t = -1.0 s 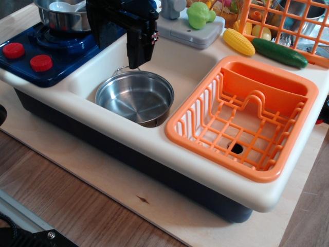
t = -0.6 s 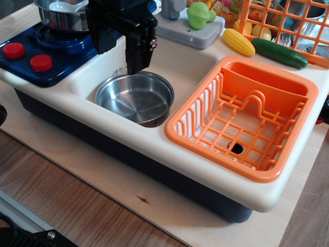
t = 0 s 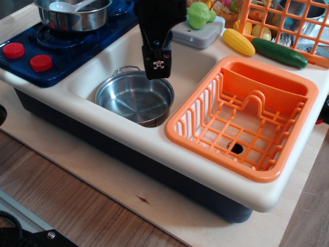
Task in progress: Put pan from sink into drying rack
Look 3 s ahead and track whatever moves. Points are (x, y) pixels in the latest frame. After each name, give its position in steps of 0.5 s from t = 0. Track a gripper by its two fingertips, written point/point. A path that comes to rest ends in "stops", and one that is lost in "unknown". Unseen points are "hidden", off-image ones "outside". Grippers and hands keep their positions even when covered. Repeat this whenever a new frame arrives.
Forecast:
shallow steel pan with two handles: (135, 100) (135, 100) (135, 100) (135, 100) (135, 101) (141, 73) (153, 56)
black robot gripper: (158, 78)/(157, 50) (159, 87)/(166, 56) (159, 100)/(167, 71) (153, 104)/(160, 81) (147, 93)/(149, 88) (150, 58)/(152, 53) (158, 35)/(159, 31)

